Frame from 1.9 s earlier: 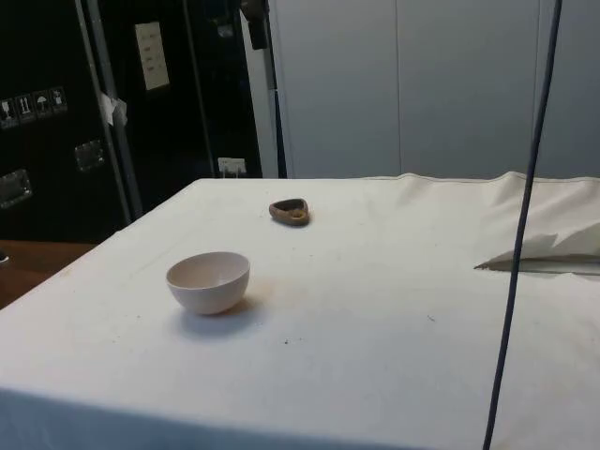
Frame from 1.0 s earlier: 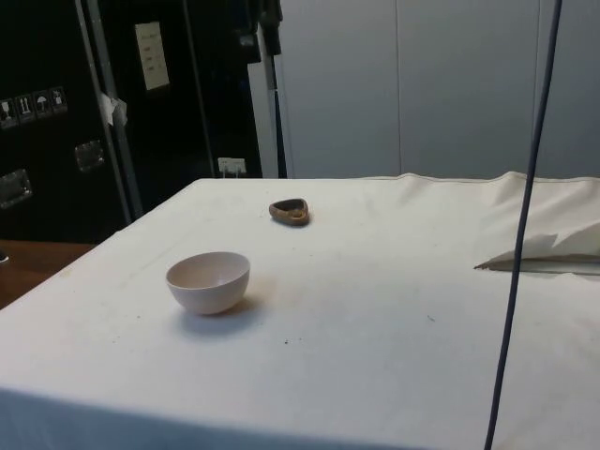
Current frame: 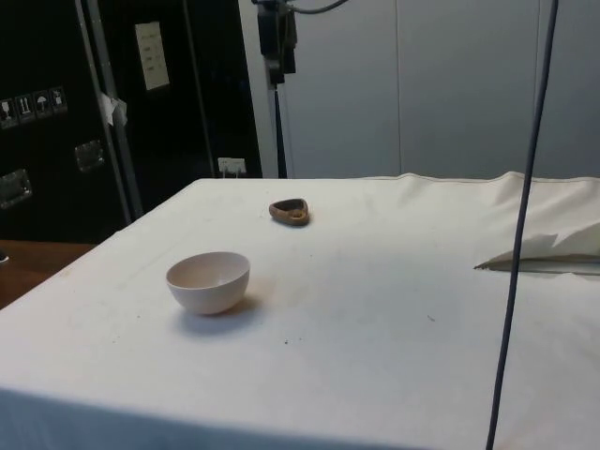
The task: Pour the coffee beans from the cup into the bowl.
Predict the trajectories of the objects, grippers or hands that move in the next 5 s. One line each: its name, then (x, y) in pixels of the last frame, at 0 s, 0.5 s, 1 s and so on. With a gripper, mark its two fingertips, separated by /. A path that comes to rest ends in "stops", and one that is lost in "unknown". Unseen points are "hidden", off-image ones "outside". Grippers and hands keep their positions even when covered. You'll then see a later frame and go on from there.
robot gripper: (277, 82)/(290, 72) (276, 105)/(284, 94) (274, 128)/(278, 116) (272, 150)/(272, 137) (272, 169)/(269, 155) (276, 184)/(273, 169) (278, 202)/(275, 186) (283, 207)/(277, 190) (285, 208)/(278, 191) (288, 208)/(279, 191) (291, 207)/(279, 190)

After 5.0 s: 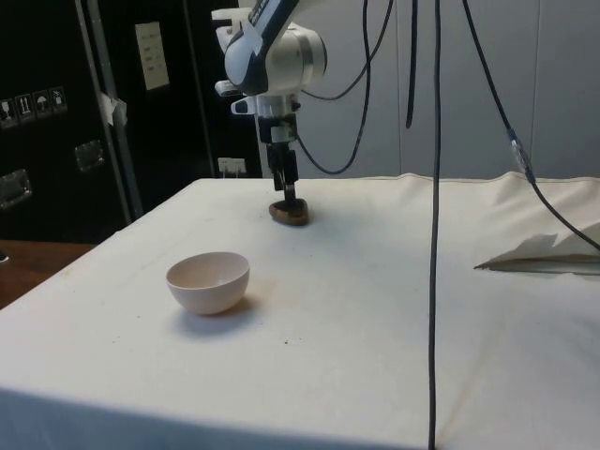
brown wooden cup: (290, 212) (290, 212) (290, 212) (288, 210) (287, 208) (284, 201) (280, 196) (277, 192) (271, 189) (262, 189) (254, 189)
robot gripper: (291, 207)/(279, 190) (292, 209)/(280, 192) (292, 210)/(280, 193) (289, 207)/(282, 196) (286, 204)/(284, 198) (283, 197)/(282, 192) (281, 192)/(280, 187) (280, 189)/(278, 184) (276, 187)/(274, 182) (268, 187)/(266, 182) (259, 187)/(258, 182)

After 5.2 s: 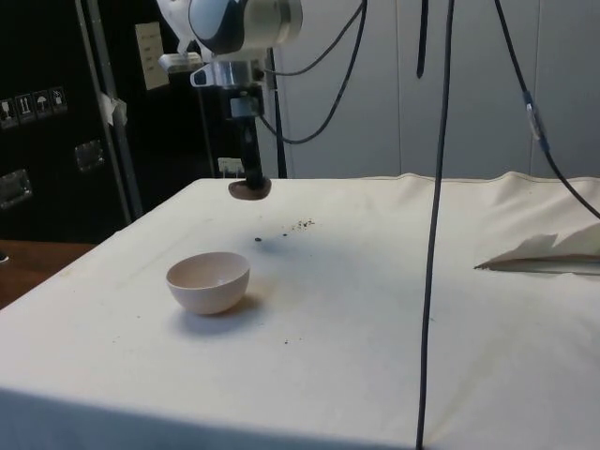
brown wooden cup: (250, 188) (243, 172) (246, 162) (239, 164) (235, 168) (241, 172) (241, 176) (229, 180) (219, 186) (209, 191) (206, 198)
robot gripper: (256, 187)/(255, 182) (249, 170)/(249, 165) (250, 161)/(250, 157) (244, 163)/(244, 158) (239, 167)/(239, 162) (246, 170)/(246, 166) (248, 174)/(248, 169) (235, 178)/(235, 173) (225, 182)/(225, 178) (216, 187)/(216, 182) (212, 191)/(212, 187)

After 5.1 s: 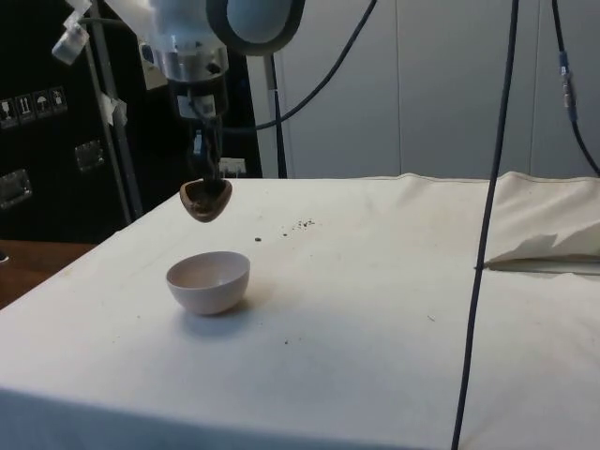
brown wooden cup: (205, 199) (206, 201) (207, 200) (203, 206) (198, 211) (194, 208) (191, 204) (188, 200) (189, 194) (186, 187) (183, 182)
robot gripper: (212, 192)/(212, 188) (212, 195)/(212, 190) (212, 194)/(212, 189) (207, 198)/(207, 194) (201, 203)/(201, 198) (197, 200)/(197, 195) (196, 196)/(196, 191) (194, 192)/(194, 187) (195, 188)/(195, 183) (193, 181)/(193, 177) (190, 177)/(190, 172)

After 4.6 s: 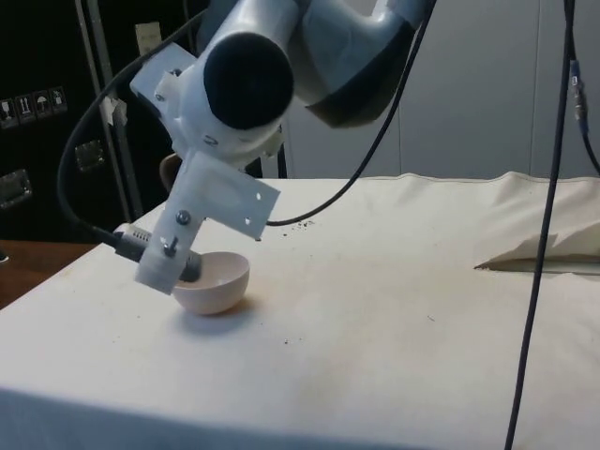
brown wooden cup: (186, 186) (183, 181) (180, 176) (178, 177) (176, 178) (178, 172) (182, 171) (185, 171) (190, 167) (200, 158) (207, 150)
robot gripper: (192, 180)/(192, 175) (189, 176)/(190, 171) (187, 172)/(187, 167) (185, 173)/(186, 168) (184, 174)/(185, 170) (185, 170)/(187, 165) (189, 170)/(191, 165) (193, 170)/(195, 165) (198, 165)/(199, 160) (207, 155)/(208, 150) (214, 147)/(215, 143)

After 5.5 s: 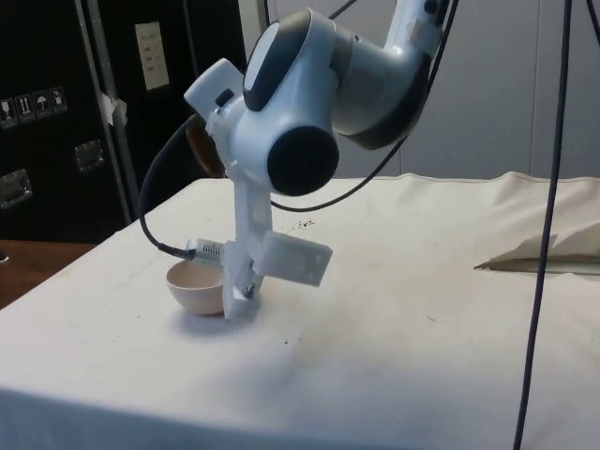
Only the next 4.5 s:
brown wooden cup: (213, 144) (219, 145) (225, 145) (232, 146) (241, 146) (249, 148) (258, 154) (267, 161) (282, 169) (295, 176)
robot gripper: (219, 141)/(220, 136) (226, 141)/(226, 136) (232, 141)/(233, 137) (239, 142)/(240, 137) (247, 142)/(248, 137) (255, 144)/(256, 139) (263, 149)/(263, 144) (272, 156)/(272, 151) (284, 163)/(284, 159) (296, 171)/(296, 166)

